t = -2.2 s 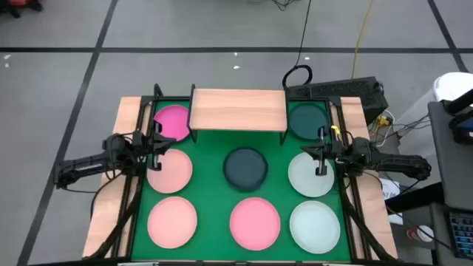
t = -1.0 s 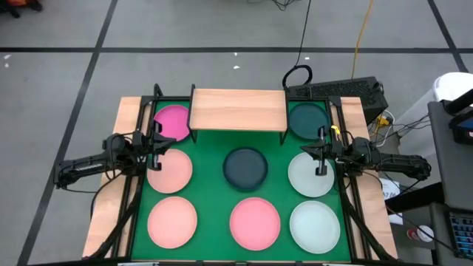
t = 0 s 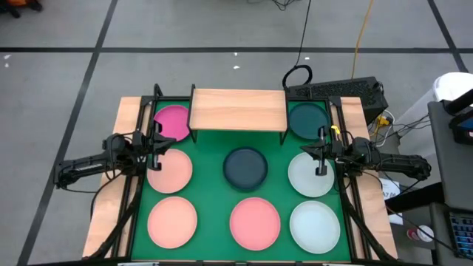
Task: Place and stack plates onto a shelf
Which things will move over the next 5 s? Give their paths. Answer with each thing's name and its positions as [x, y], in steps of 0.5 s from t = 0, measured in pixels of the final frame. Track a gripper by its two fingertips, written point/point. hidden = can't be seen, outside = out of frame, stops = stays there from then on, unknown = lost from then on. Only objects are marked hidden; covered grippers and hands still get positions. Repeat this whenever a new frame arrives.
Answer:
robot's left gripper: [176, 141]/[176, 142] [176, 141]/[176, 142] [176, 141]/[176, 142] [176, 141]/[176, 142] [166, 137]/[166, 138] [168, 129]/[168, 130] [180, 128]/[180, 129] [183, 123]/[183, 124] [179, 130]/[181, 132] [178, 137]/[180, 140] [177, 140]/[178, 143]

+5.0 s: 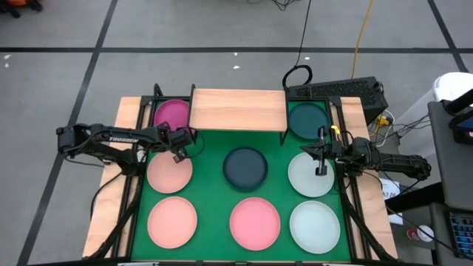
magenta plate: [174, 120] [177, 123] [177, 122] [177, 120] [178, 120] [179, 120] [179, 120] [178, 118] [169, 117] [166, 101] [190, 86]
robot's left gripper: [177, 140]/[178, 143] [180, 140]/[182, 142] [181, 142]/[182, 144] [181, 142]/[183, 145] [181, 142]/[182, 144] [180, 136]/[181, 138] [180, 136]/[181, 139] [179, 135]/[181, 138] [175, 138]/[176, 138] [170, 121]/[170, 121] [209, 111]/[209, 112]

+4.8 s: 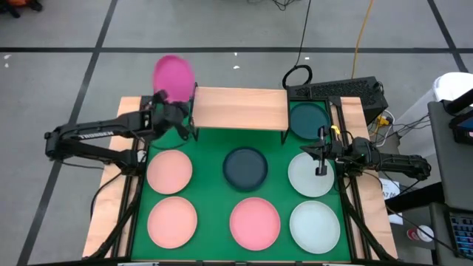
magenta plate: [174, 79] [214, 96] [209, 99] stops
robot's left gripper: [189, 103]/[189, 104] [209, 120]/[209, 121] [206, 120]/[206, 122] [205, 113]/[206, 118] [213, 128]/[213, 133] [204, 141]/[205, 146] [205, 149]/[205, 155] [205, 138]/[206, 144] [215, 136]/[216, 141] [225, 148]/[226, 153] [226, 148]/[227, 152]
robot's right gripper: [299, 148]/[299, 148] [299, 148]/[299, 148] [299, 148]/[299, 148] [299, 148]/[299, 148] [299, 148]/[299, 148] [299, 148]/[299, 148] [300, 148]/[300, 148] [305, 143]/[305, 143] [297, 145]/[297, 145] [277, 166]/[277, 166] [267, 186]/[265, 180]

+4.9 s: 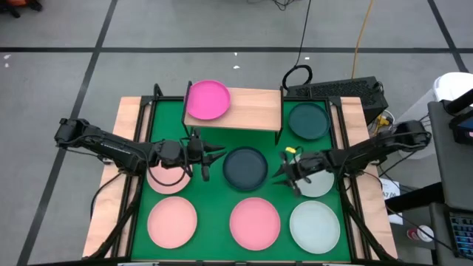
dark navy plate: [245, 168] [245, 168] [245, 168] [252, 162] [255, 169] [255, 171] [254, 171] [253, 168] [235, 140] [223, 116] [213, 96]
robot's left gripper: [226, 148]/[227, 153] [223, 147]/[224, 152] [213, 141]/[214, 145] [213, 143]/[214, 148] [212, 141]/[213, 146] [208, 137]/[209, 142] [208, 139]/[209, 144] [208, 139]/[209, 144] [196, 128]/[197, 133] [196, 128]/[197, 133] [187, 123]/[188, 128]
robot's right gripper: [269, 184]/[268, 179] [263, 186]/[261, 180] [262, 181]/[260, 175] [260, 178]/[260, 178] [261, 181]/[261, 181] [270, 184]/[270, 183] [272, 184]/[270, 179] [267, 185]/[267, 185] [247, 165]/[247, 165] [221, 121]/[221, 121] [216, 110]/[216, 110]

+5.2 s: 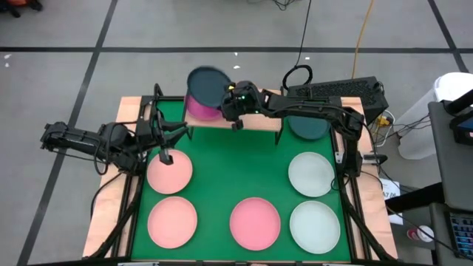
dark navy plate: [209, 87] [210, 95] [210, 99] stops
robot's left gripper: [187, 123]/[188, 129] [188, 124]/[189, 130] [188, 124]/[189, 130] [191, 126]/[193, 131] [198, 143]/[200, 148] [193, 172]/[194, 176] [185, 202]/[185, 206] [166, 205]/[167, 209] [171, 229]/[172, 233] [172, 244]/[173, 250] [174, 245]/[175, 250]
robot's right gripper: [217, 108]/[217, 107] [214, 116]/[214, 114] [215, 121]/[213, 114] [238, 129]/[236, 121] [265, 144]/[264, 136] [270, 159]/[269, 151] [270, 164]/[268, 156] stops

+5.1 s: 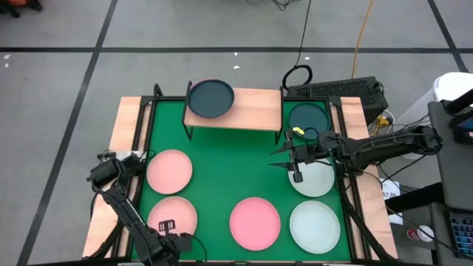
peach plate: [172, 222] [172, 223] [173, 223] [191, 205] [214, 136] [212, 113] [211, 91] [211, 91] [211, 94] stops
robot's left gripper: [174, 246]/[175, 251] [178, 246]/[179, 251] [178, 248]/[179, 249] [192, 229]/[192, 230] [210, 160]/[210, 160] [218, 136]/[218, 137] [210, 114]/[210, 115] [207, 113]/[207, 114] [204, 110]/[204, 112] [202, 106]/[202, 112] [197, 109]/[199, 115]

